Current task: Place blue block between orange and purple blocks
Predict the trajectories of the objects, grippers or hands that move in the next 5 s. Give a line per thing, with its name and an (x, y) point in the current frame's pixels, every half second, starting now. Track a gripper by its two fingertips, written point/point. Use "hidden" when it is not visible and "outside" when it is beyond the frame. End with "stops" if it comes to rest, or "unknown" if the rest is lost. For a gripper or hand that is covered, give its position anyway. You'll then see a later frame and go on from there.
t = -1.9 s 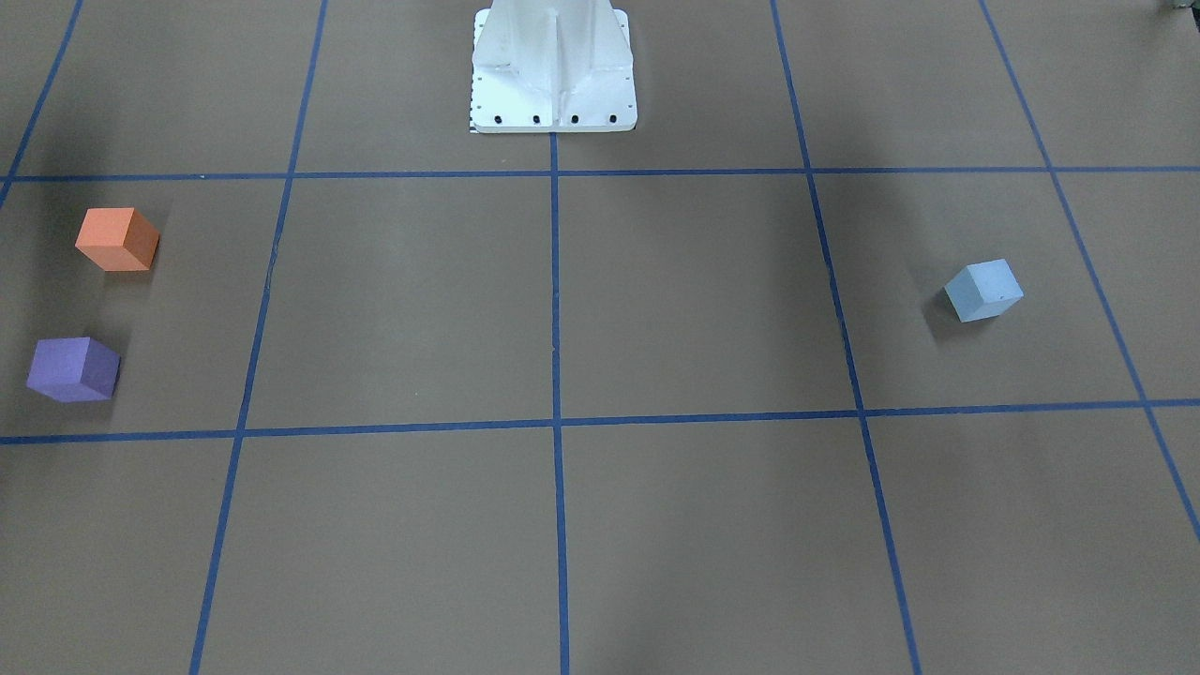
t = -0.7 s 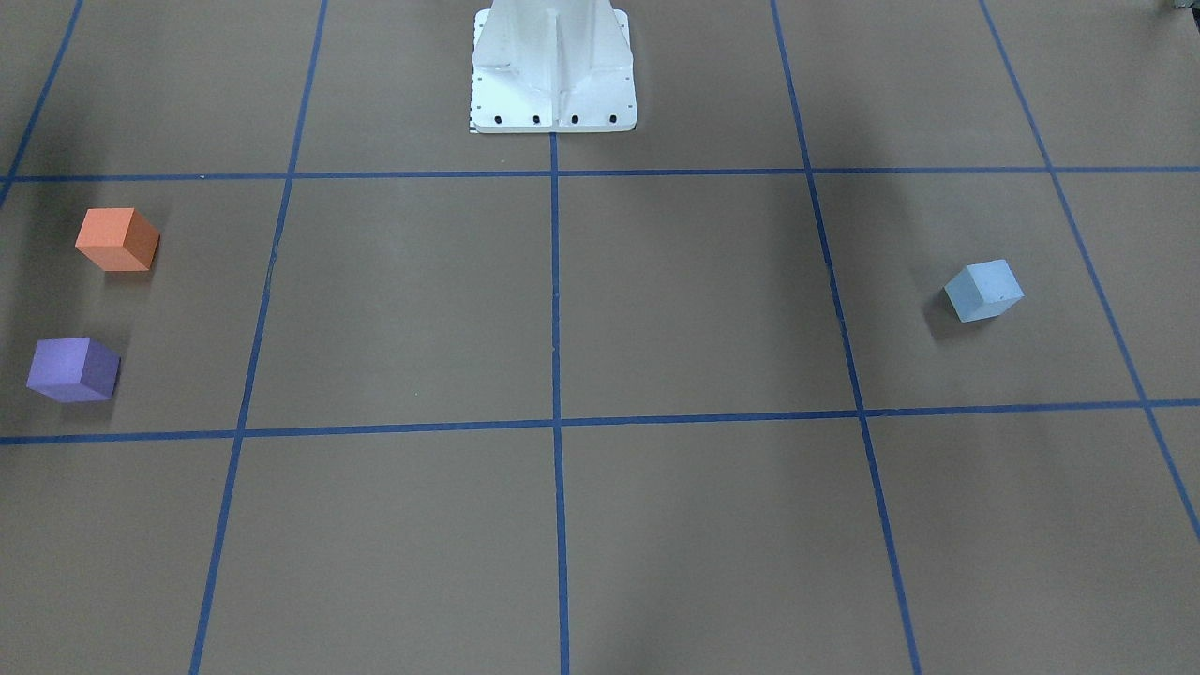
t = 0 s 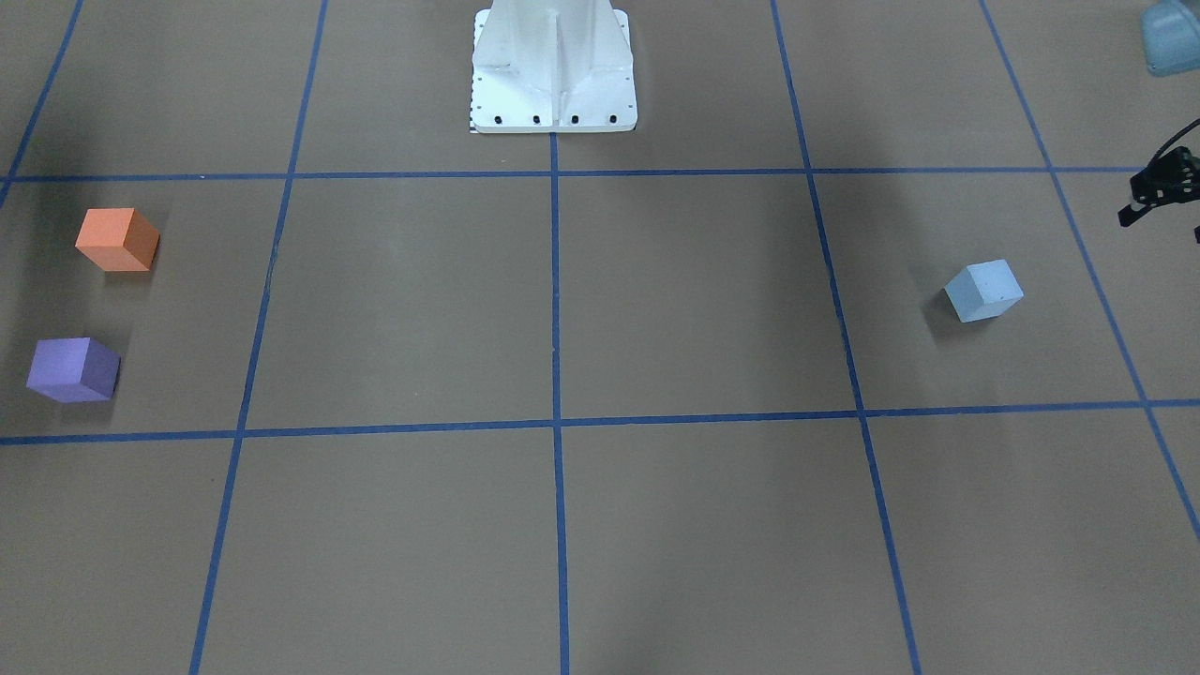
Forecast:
light blue block: (982, 291) (982, 291) (982, 291) (986, 291) (965, 292) (853, 293) (618, 294) (457, 296) (399, 295) (394, 289) (390, 285)
robot's left gripper: (1191, 237)/(1121, 221) (1098, 259)/(1035, 250) (1037, 267)/(979, 272) (1019, 280)/(961, 287) (995, 293)/(958, 297) (887, 288)/(852, 291) (638, 280)/(598, 282) (464, 301)/(420, 302) (413, 286)/(370, 286) (413, 274)/(343, 273) (534, 274)/(458, 277)
robot's right gripper: outside outside outside outside outside outside outside outside outside (73, 285)/(3, 306) (229, 302)/(165, 313)

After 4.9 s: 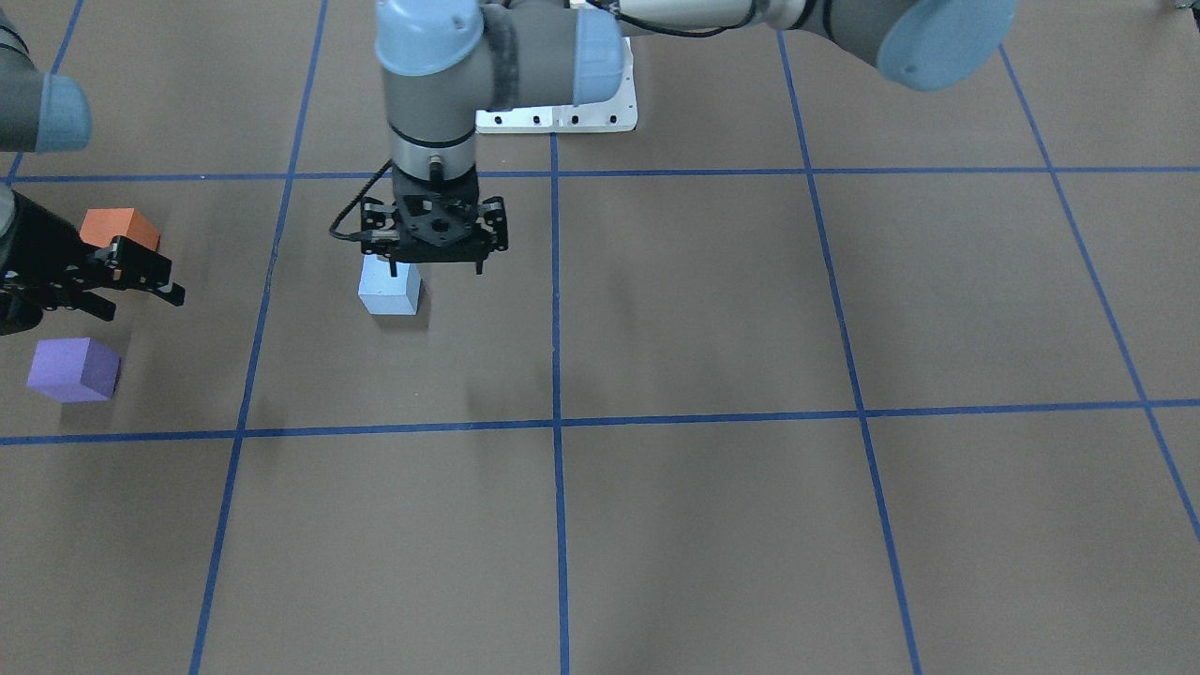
light blue block: (390, 285) (390, 285) (390, 285) (390, 285) (380, 288) (364, 293) (274, 286) (157, 274) (94, 275) (89, 286) (92, 292)
robot's left gripper: (476, 270)/(400, 271) (644, 287)/(572, 291) (676, 294)/(605, 300) stops
robot's right gripper: (180, 299)/(114, 313) (343, 295)/(281, 301) (414, 270)/(353, 279) (414, 272)/(354, 278) (422, 284)/(364, 289) (407, 297)/(366, 300) (267, 287)/(225, 290) (146, 268)/(102, 268) (123, 282)/(79, 280) (116, 294)/(71, 292) (117, 304)/(73, 302)

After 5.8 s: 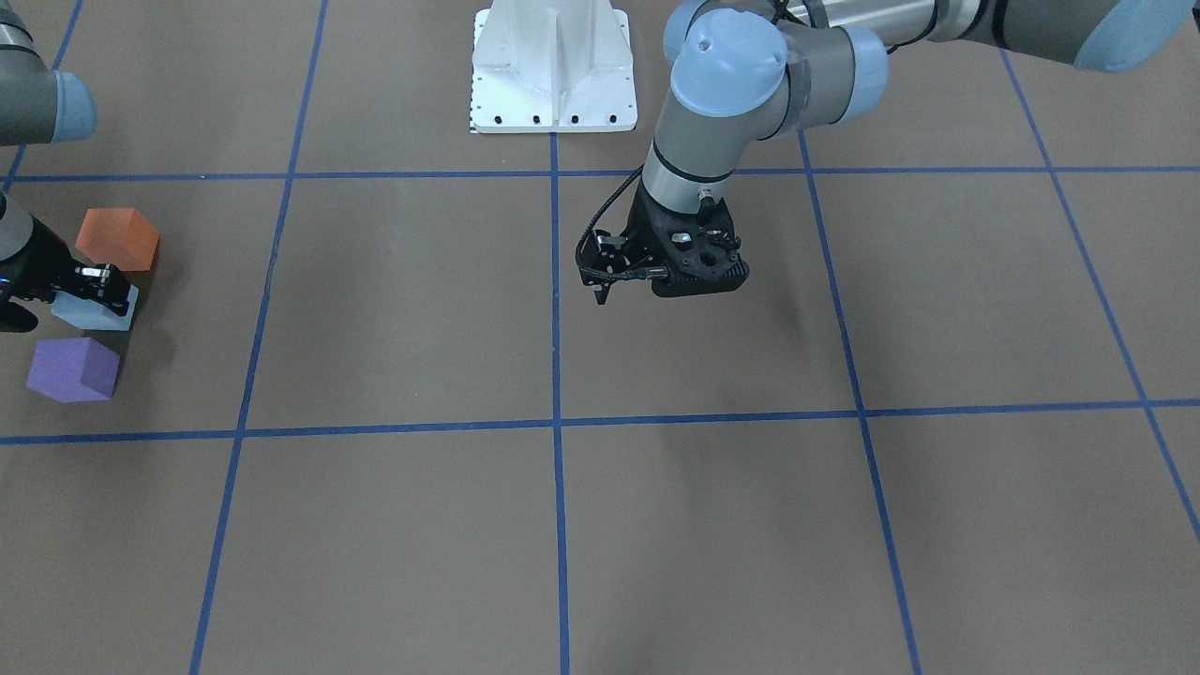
robot's left gripper: (672, 292)/(602, 298) (671, 291)/(601, 298) (670, 291)/(600, 297) (670, 289)/(600, 296) (734, 265)/(666, 270) (914, 244)/(845, 243) (1120, 233)/(1044, 223) outside outside stops
robot's right gripper: (123, 310)/(78, 309) (125, 314)/(80, 312) (134, 313)/(66, 311) (115, 291)/(46, 293) (11, 271)/outside outside outside outside outside outside outside

